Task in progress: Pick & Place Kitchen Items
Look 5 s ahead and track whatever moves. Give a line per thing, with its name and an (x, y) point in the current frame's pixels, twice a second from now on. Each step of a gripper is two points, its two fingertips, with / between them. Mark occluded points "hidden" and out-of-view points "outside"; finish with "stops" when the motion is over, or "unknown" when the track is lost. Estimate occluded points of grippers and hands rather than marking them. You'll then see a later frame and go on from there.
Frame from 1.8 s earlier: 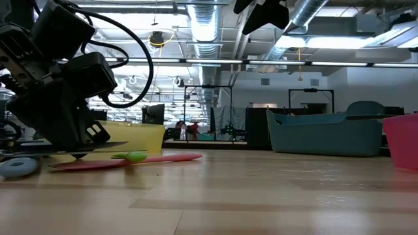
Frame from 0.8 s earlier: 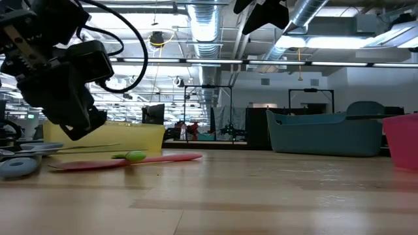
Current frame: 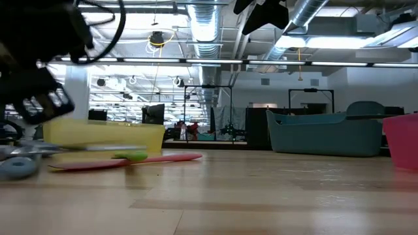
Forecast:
small black-handled knife: (50, 149) (46, 150) (46, 150) (46, 150) (46, 150) (46, 146) (34, 73) (96, 29) (97, 71) (93, 104) (91, 129)
robot's left gripper: outside outside outside outside outside outside outside (92, 30)/(91, 26) (113, 70)/(114, 69) (103, 103)/(105, 103) (99, 124)/(102, 124)
robot's right gripper: (235, 14)/(243, 33) (235, 15)/(243, 34) (235, 16)/(243, 34) (237, 19)/(246, 36) (240, 21)/(248, 38) (240, 22)/(248, 38) (240, 21)/(248, 38) (239, 21)/(248, 38) (236, 18)/(244, 36) stops

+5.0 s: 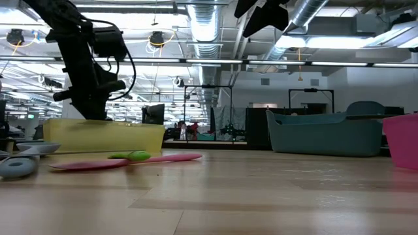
small black-handled knife: (91, 129) (86, 140) (87, 143) stops
robot's left gripper: (99, 124)/(102, 124) (89, 138)/(91, 138) (87, 141)/(91, 141) (95, 135)/(104, 134) (127, 68)/(130, 54) (88, 48)/(75, 18) outside outside outside outside outside
robot's right gripper: (236, 18)/(244, 35) (235, 22)/(244, 37) (235, 23)/(244, 38) (235, 25)/(244, 39) (235, 26)/(244, 40) (236, 27)/(245, 41) (240, 30)/(248, 43) (246, 33)/(253, 46) stops

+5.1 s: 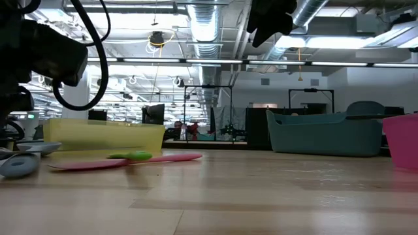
long black-handled knife: (47, 151) (71, 96) (95, 41) (106, 59) (104, 93) (99, 123) (97, 136) (96, 143) stops
robot's left gripper: outside outside (99, 23)/(100, 19) (112, 61)/(113, 60) (104, 97)/(105, 97) (100, 121)/(102, 122) (95, 135)/(97, 136) (97, 132)/(106, 135) (118, 82)/(127, 70) (98, 73)/(83, 54) (67, 128)/(34, 119)
robot's right gripper: (248, 33)/(254, 46) (248, 32)/(254, 45) (247, 32)/(253, 45) (242, 28)/(249, 42) (241, 27)/(249, 42) (239, 25)/(247, 41) stops

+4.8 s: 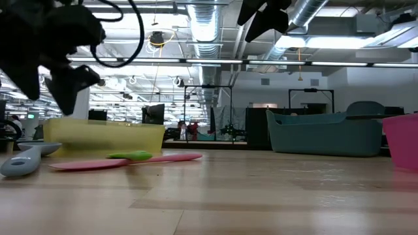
grey serving spoon: (28, 158) (28, 158) (30, 157) (41, 154) (52, 136) (76, 87) (118, 31) (147, 12) (169, 9) (182, 8) (190, 9)
green plastic knife: (132, 156) (132, 156) (132, 156) (145, 155) (162, 154) stops
pink spatula: (125, 162) (125, 162) (126, 162) (141, 161) (164, 159) stops
robot's left gripper: (70, 111)/(40, 99) (64, 152)/(27, 148) (56, 164)/(10, 165) (47, 171)/(34, 172) (51, 152)/(47, 152) (107, 88)/(106, 86) (154, 11)/(154, 9) outside outside outside outside
robot's right gripper: (239, 25)/(246, 40) (239, 25)/(246, 40) (239, 25)/(247, 40) (239, 25)/(247, 40) (239, 23)/(247, 39) (236, 0)/(241, 23) outside/(225, 6) outside outside outside outside

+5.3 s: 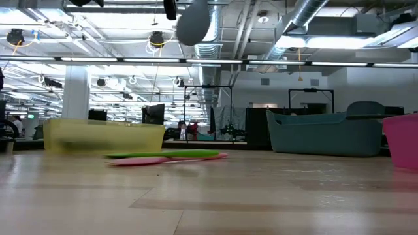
grey serving spoon: (197, 10) (315, 29) (397, 15) (405, 43) (411, 67) (411, 80) (406, 102) (404, 112) stops
robot's left gripper: outside outside outside outside outside outside (206, 13)/outside (183, 55)/(179, 46) (165, 85)/(157, 77) (164, 139)/(154, 134) (162, 153)/(154, 151)
robot's right gripper: outside (288, 4)/(289, 8) (356, 12)/(356, 17) (387, 45)/(387, 51) outside (417, 92)/outside (417, 90)/outside outside outside outside outside

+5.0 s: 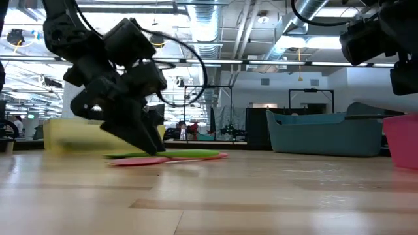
green plastic knife: (163, 154) (162, 153) (160, 152) (167, 81) (172, 7) (171, 2) (190, 3) (195, 4) (197, 5) (203, 5) (226, 8)
robot's left gripper: (162, 153)/(154, 151) (158, 162)/(154, 161) (157, 157)/(157, 157) (177, 89)/(177, 88) (180, 1)/(180, 0) outside outside outside outside outside (205, 11)/outside
robot's right gripper: outside (416, 57)/outside (407, 61)/(413, 95) (356, 23)/(358, 65) (264, 15)/(265, 42) outside/(256, 20) outside/(228, 14) outside/(207, 6) outside outside (227, 15)/(227, 17)

